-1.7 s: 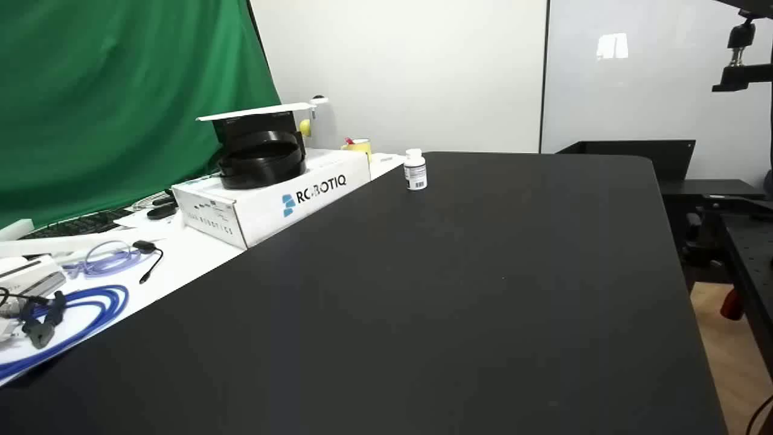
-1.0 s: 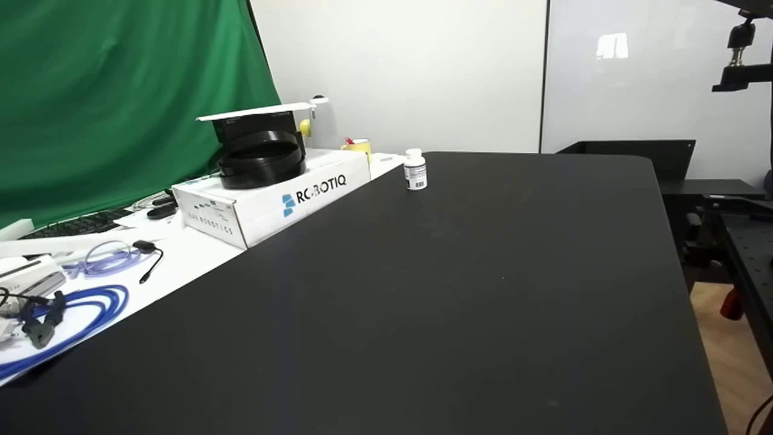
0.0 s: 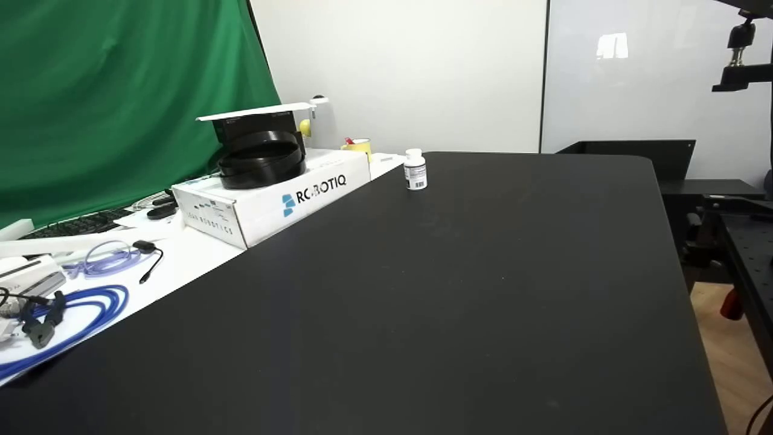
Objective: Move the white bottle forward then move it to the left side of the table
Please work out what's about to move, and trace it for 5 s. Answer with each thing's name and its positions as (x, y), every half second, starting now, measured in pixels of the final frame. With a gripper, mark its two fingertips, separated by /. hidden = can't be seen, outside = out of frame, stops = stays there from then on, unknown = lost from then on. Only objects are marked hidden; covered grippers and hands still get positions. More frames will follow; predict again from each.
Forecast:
black two-finger gripper: outside outside outside outside outside outside outside outside (411, 60)/(434, 54) (405, 83)/(428, 76) (403, 125)/(424, 115)

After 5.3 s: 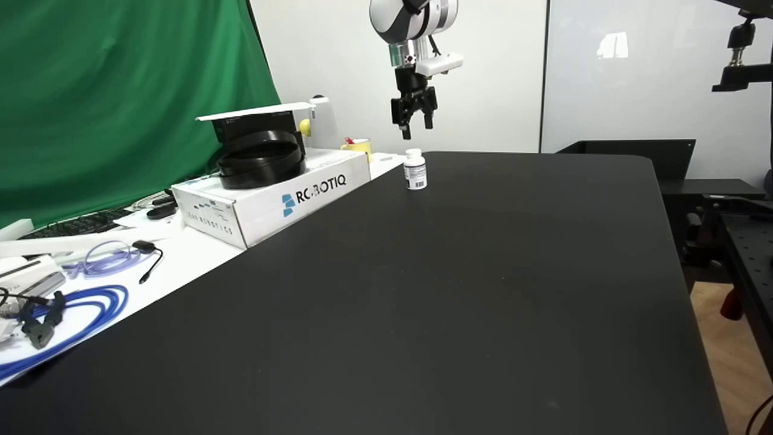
white pill bottle: (415, 169) (415, 169) (415, 169) (414, 168) (396, 149) (404, 144) (411, 140) (442, 146) (449, 146) (454, 177) (468, 203)
black two-finger gripper: (407, 138)/(429, 128) (406, 147)/(428, 136) (408, 157)/(425, 149) (409, 157)/(420, 151) (390, 138)/(403, 132) (397, 132)/(410, 126) (405, 126)/(417, 120) (436, 131)/(445, 124) (442, 132)/(451, 124) (449, 163)/(458, 155) (466, 189)/(472, 180)

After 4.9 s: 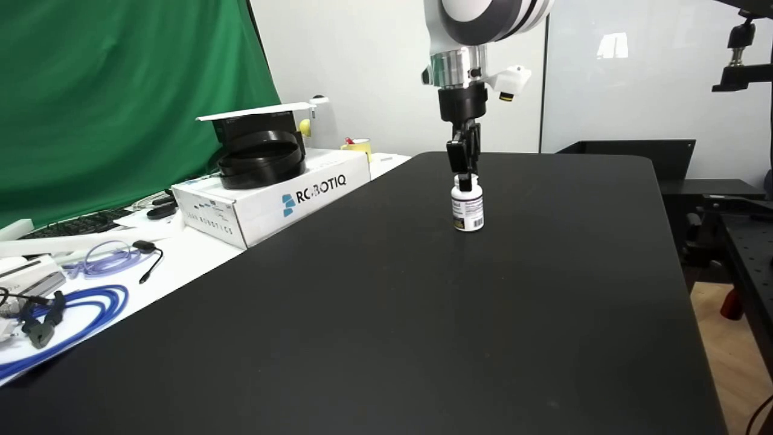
white pill bottle: (467, 203) (471, 204) (471, 204) (471, 204) (471, 204) (471, 204) (471, 204) (471, 204) (467, 202) (442, 193) (398, 196)
black two-finger gripper: (465, 190)/(471, 181) (473, 186)/(480, 171) (476, 159)/(484, 144) (476, 133)/(484, 120) (469, 130)/(479, 117) (460, 145)/(471, 132) (464, 174)/(474, 160) (468, 187)/(475, 172) (460, 190)/(465, 180) (433, 180)/(439, 170) (386, 180)/(390, 169)

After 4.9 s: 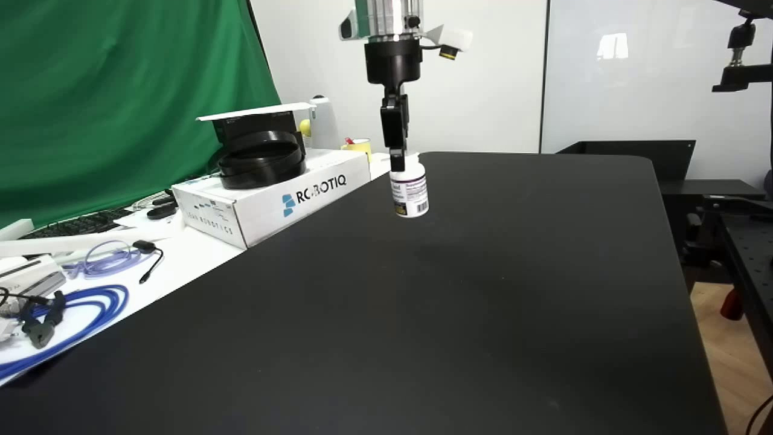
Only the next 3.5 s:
white pill bottle: (408, 186) (370, 225) (355, 280) (358, 320) (384, 338) (397, 347) stops
black two-finger gripper: (397, 170)/(402, 161) (358, 208)/(358, 194) (344, 262)/(338, 242) (350, 302)/(340, 278) (379, 326)/(366, 299) (392, 326)/(365, 290) (379, 270)/(341, 229) (370, 226)/(331, 188)

